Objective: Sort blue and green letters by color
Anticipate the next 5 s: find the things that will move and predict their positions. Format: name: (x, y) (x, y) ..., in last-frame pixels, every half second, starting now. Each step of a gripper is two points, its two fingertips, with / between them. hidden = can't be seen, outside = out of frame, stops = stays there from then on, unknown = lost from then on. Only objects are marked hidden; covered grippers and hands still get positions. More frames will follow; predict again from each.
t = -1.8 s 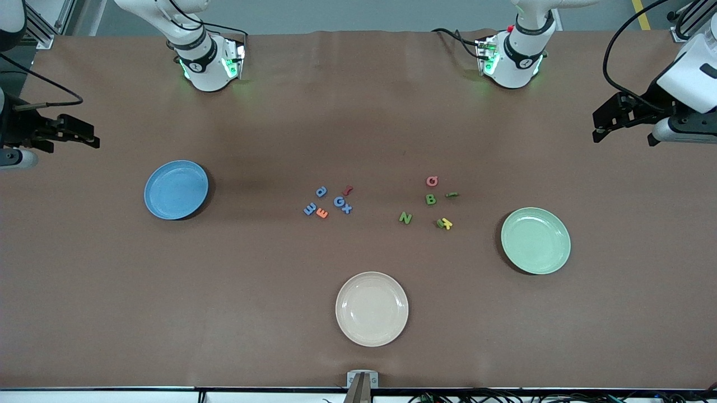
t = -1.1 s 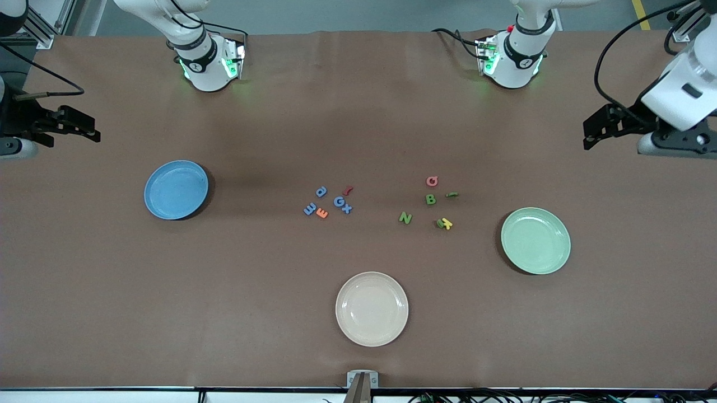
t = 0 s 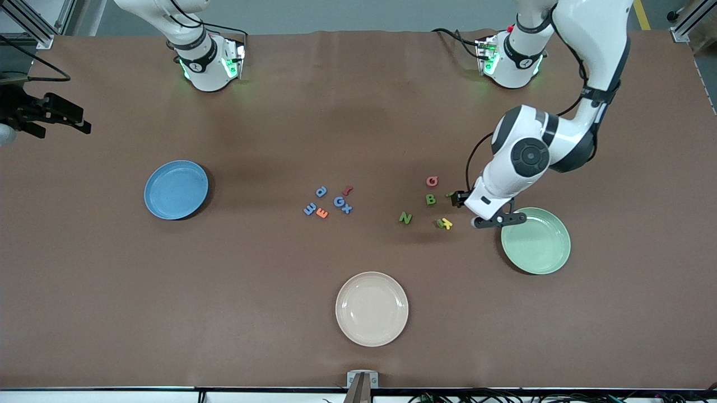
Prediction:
small thin green letter: (453, 195) hidden hidden hidden hidden hidden (536, 246) stops
robot's left gripper: (460, 205)/(486, 202) (447, 202)/(467, 200) (444, 198)/(462, 196) (445, 196)/(460, 195) (464, 207)/(475, 206) (521, 231)/(533, 230) (528, 244)/(549, 242) (489, 243)/(519, 237) (437, 228)/(459, 219) (426, 230)/(442, 222) (432, 231)/(442, 225)
robot's right gripper: (48, 134)/(90, 130) (46, 133)/(90, 128) (47, 133)/(91, 129) (47, 136)/(91, 131) (79, 171)/(118, 167) (141, 186)/(179, 186) (235, 203)/(265, 215) (271, 206)/(293, 221) (291, 203)/(306, 215) (298, 203)/(313, 214) (299, 204)/(313, 215)

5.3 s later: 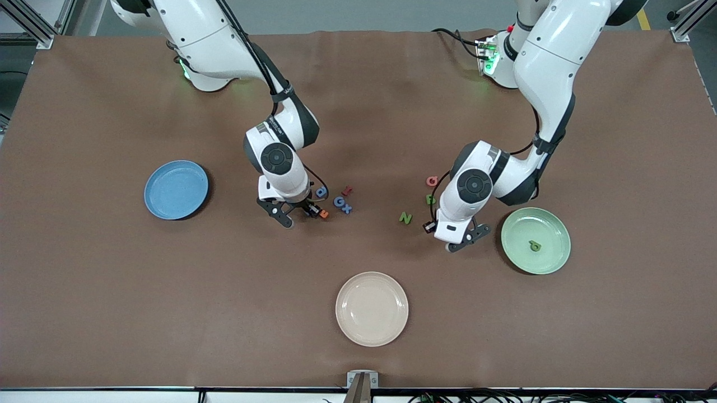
blue letter m: (310, 208) hidden hidden hidden hidden (199, 198) stops
robot's left gripper: (437, 227)/(441, 225) (442, 230)/(443, 230) (441, 228)/(441, 228) (436, 222)/(441, 219) (423, 214)/(437, 208) (419, 203)/(434, 198) (425, 200)/(439, 195) (425, 202)/(439, 197) (426, 202)/(435, 199) (435, 210)/(444, 207) (505, 226)/(514, 224)
robot's right gripper: (300, 203)/(314, 214) (306, 206)/(312, 211) (281, 207)/(288, 211) (213, 197)/(221, 200) (176, 191)/(184, 193) (171, 186)/(193, 191) (231, 179)/(257, 189) (279, 186)/(300, 200) (304, 192)/(317, 203) (311, 188)/(323, 200) (314, 186)/(325, 196)

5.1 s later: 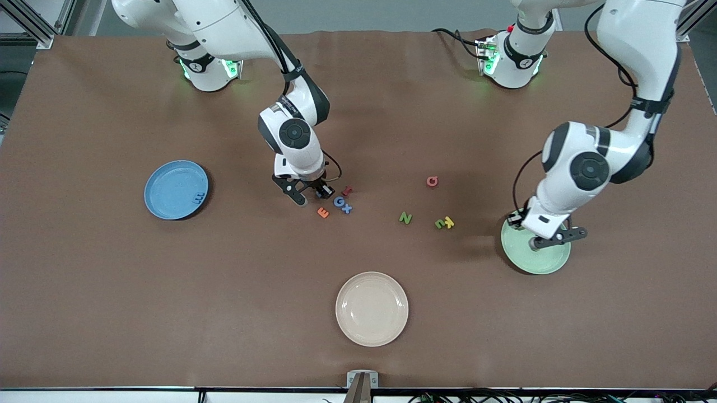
robot's left gripper: (518, 227)/(527, 225) (543, 224)/(552, 223) (531, 230)/(558, 227) (484, 226)/(508, 219) (462, 221)/(481, 212) (438, 232)/(456, 224) (423, 241)/(442, 235) (426, 238)/(445, 232) (427, 229)/(446, 223) stops
robot's right gripper: (315, 186)/(325, 195) (314, 189)/(320, 193) (264, 193)/(272, 197) (193, 187)/(201, 189) (169, 174)/(178, 176) (157, 172)/(185, 176) (219, 175)/(247, 184) (280, 186)/(303, 204) (312, 195)/(325, 212) (323, 195)/(333, 210) (327, 196)/(336, 209)

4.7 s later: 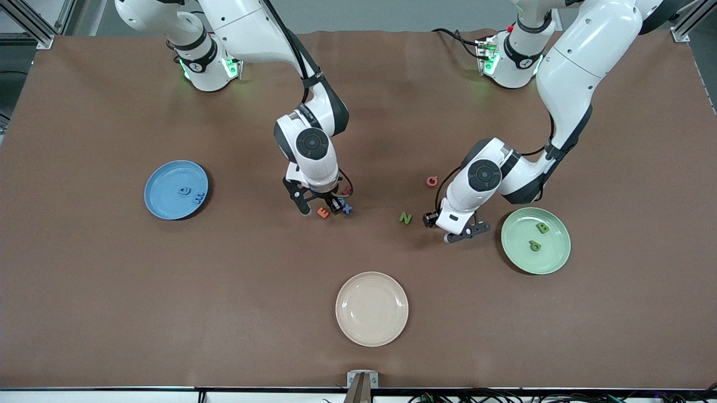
blue capital letter G: (339, 201) (339, 201) hidden hidden hidden hidden hidden hidden (195, 181) stops
robot's left gripper: (431, 225)/(448, 219) (431, 225)/(446, 220) (433, 224)/(443, 222) (440, 229)/(449, 226) (457, 230)/(468, 227) (505, 232)/(516, 229) (525, 224)/(536, 222) (506, 229)/(535, 224) (454, 221)/(485, 215) (409, 217)/(435, 206) (391, 222)/(411, 204)
robot's right gripper: (325, 195)/(335, 209) (328, 195)/(336, 208) (333, 195)/(341, 208) (336, 198)/(341, 206) (330, 198)/(336, 205) (277, 199)/(285, 206) (229, 179)/(239, 184) (174, 174)/(184, 177) (161, 169)/(185, 177) (203, 172)/(230, 183) (265, 182)/(293, 193)

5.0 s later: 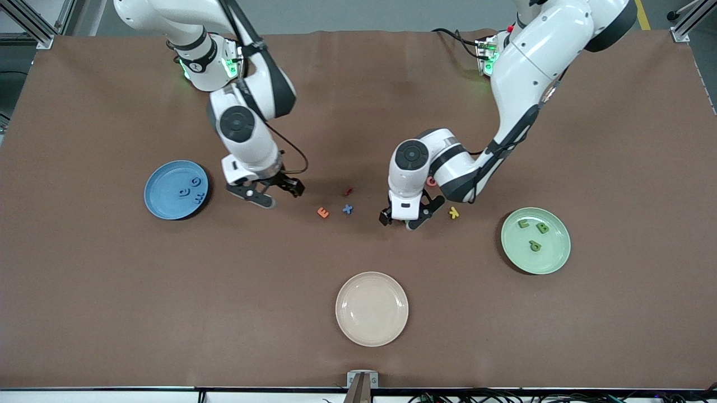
robot's left gripper: (390, 221)/(410, 203) (396, 227)/(413, 206) (400, 228)/(414, 209) (404, 233)/(417, 215) (403, 233)/(416, 217) (400, 229)/(413, 214) (403, 225)/(409, 217) (415, 235)/(422, 227) (460, 242)/(468, 235) (510, 236)/(520, 230) (539, 232)/(550, 229)
robot's right gripper: (270, 183)/(298, 194) (312, 198)/(340, 206) (326, 203)/(352, 212) (338, 205)/(357, 212) (342, 206)/(354, 211) (343, 205)/(355, 210) (345, 206)/(351, 208) (323, 206)/(330, 208) (259, 199)/(267, 200) (186, 181)/(194, 180) (156, 177)/(163, 176)

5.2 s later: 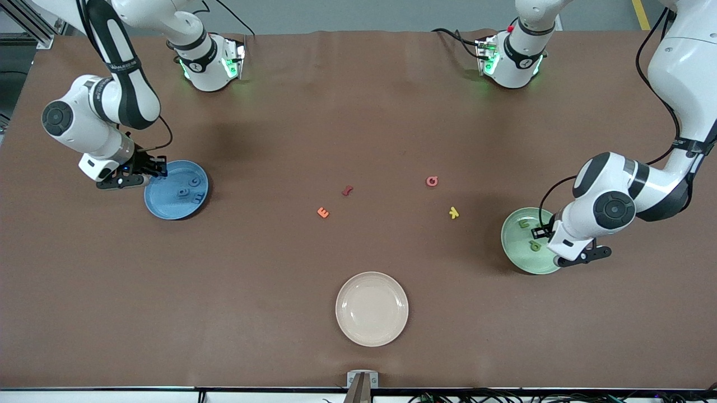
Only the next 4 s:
robot's left gripper: (540, 234)/(555, 230) (549, 258)/(584, 251) (575, 246)/(619, 240) (560, 227)/(608, 223) (615, 187)/(666, 183) (617, 147)/(664, 144) (624, 114)/(673, 111) (620, 115)/(668, 112) (602, 123)/(650, 122)
robot's right gripper: (158, 175)/(165, 174) (150, 176)/(172, 173) (133, 181)/(165, 176) (89, 189)/(128, 185) (72, 197)/(115, 194) (78, 191)/(119, 189) (77, 185)/(117, 184) (72, 182)/(111, 181) (65, 171)/(106, 169)

